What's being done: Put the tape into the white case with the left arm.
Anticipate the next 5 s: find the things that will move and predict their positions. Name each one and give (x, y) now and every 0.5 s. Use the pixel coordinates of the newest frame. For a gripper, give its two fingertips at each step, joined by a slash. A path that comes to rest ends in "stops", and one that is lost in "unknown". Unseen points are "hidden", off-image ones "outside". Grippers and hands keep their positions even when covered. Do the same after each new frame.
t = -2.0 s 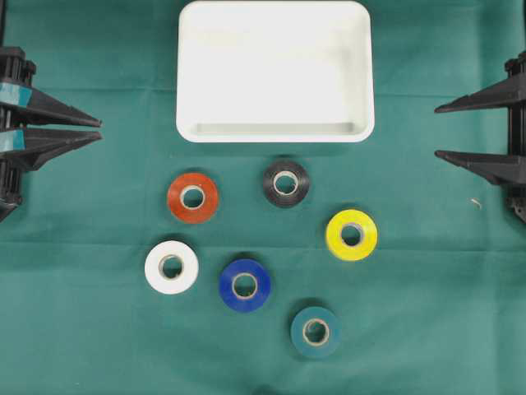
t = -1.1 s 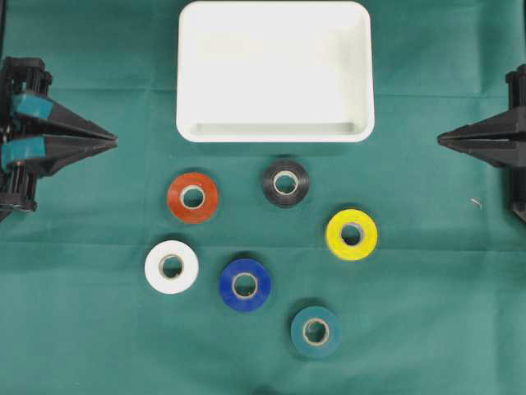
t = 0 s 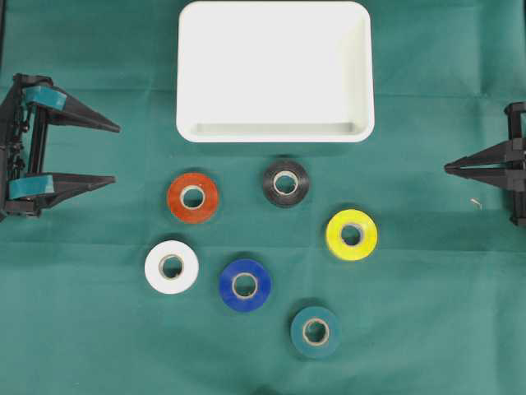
robot's left gripper: (116, 122)/(109, 188) (117, 122)/(110, 188) (150, 128)/(144, 193) (181, 139)/(177, 201) (188, 141)/(183, 202) (185, 147)/(179, 207) (171, 194)/(155, 253) (165, 208)/(148, 263) (177, 223)/(161, 274) (183, 225)/(167, 275) (182, 229)/(168, 272)

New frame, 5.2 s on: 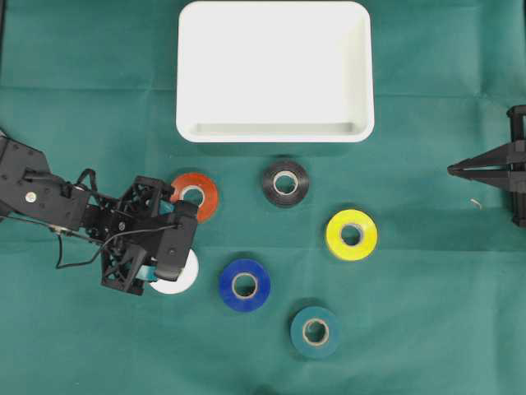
white tape roll: (172, 267) (172, 267) (168, 267) (162, 263) (173, 226) (199, 160) (211, 105) (219, 66) (223, 45) (225, 50) (228, 46)
robot's left gripper: (182, 235)/(172, 268) (184, 245)/(179, 262) (182, 246)/(178, 261) (169, 244)/(165, 260) (187, 202)/(185, 219) (204, 134)/(205, 149) (214, 80)/(216, 95) (228, 36)/(231, 51) (223, 20)/(227, 34) (217, 7)/(229, 51) (205, 13)/(216, 57)

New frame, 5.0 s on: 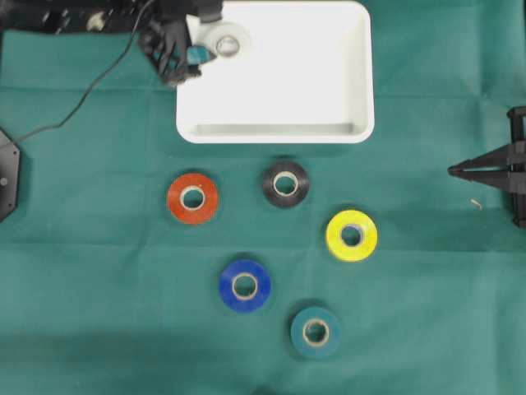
robot's left gripper: (205, 13)/(216, 58) (199, 65)/(201, 116) (176, 122)/(174, 176) (144, 151)/(135, 207) (141, 152)/(132, 207) (158, 169)/(146, 224) (185, 183)/(173, 237) (220, 193)/(209, 246) (249, 220)/(236, 273) (272, 249)/(257, 300) (291, 261)/(276, 311)

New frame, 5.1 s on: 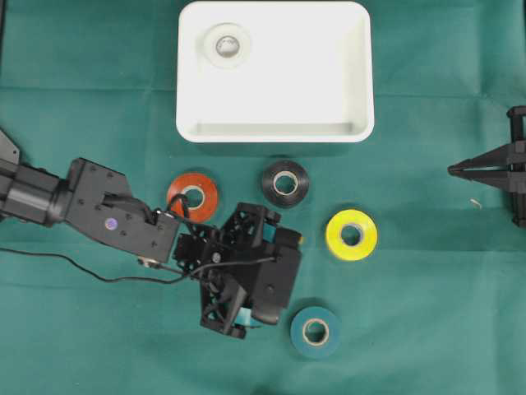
teal tape roll: (316, 332) (316, 332) (316, 332) (316, 332) (316, 332) (315, 328) (305, 320) (302, 314) (300, 256) (299, 194) (296, 132)
robot's left gripper: (295, 264)/(280, 314) (316, 283)/(300, 333) (331, 291)/(316, 340) (330, 293)/(317, 340) (335, 290)/(322, 335) (327, 302)/(323, 317) (319, 302)/(316, 315) (320, 294)/(315, 309) (317, 271)/(312, 286) (310, 168)/(308, 183) (307, 102)/(307, 117)

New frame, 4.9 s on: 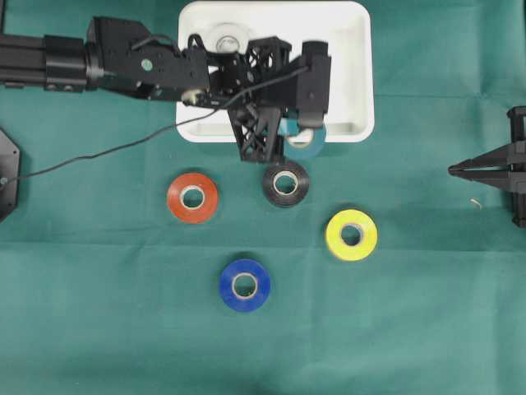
teal tape roll: (300, 135) (276, 114) (227, 95) (217, 95) (217, 96) (219, 98) stops
robot's left gripper: (309, 111)/(308, 125) (283, 89)/(283, 103) (230, 70)/(231, 84) (220, 71)/(222, 84) (219, 71)/(221, 85) (210, 58)/(215, 99) (207, 96)/(209, 140) (160, 124)/(160, 168) (124, 127)/(121, 173) (132, 142)/(127, 187) (164, 154)/(158, 198)

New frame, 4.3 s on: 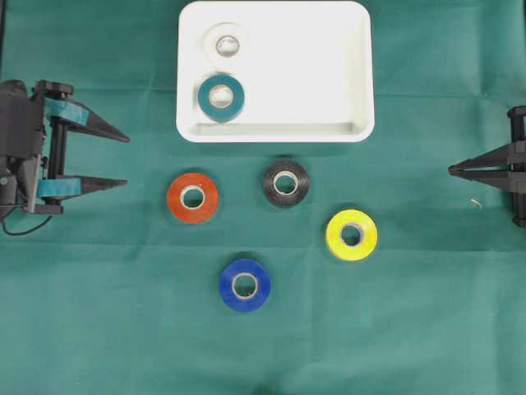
black tape roll: (286, 183) (286, 183) (286, 183) (286, 183) (286, 183) (286, 183) hidden hidden hidden (301, 197) hidden
robot's left gripper: (126, 138)/(122, 183) (145, 149)/(139, 193) (205, 165)/(198, 208) (244, 182)/(237, 224) (273, 193)/(265, 233) (284, 189)/(277, 227) (290, 184)/(284, 220) (285, 193)/(283, 205) (289, 197)/(287, 209) (296, 208)/(293, 221) (297, 157)/(295, 170)

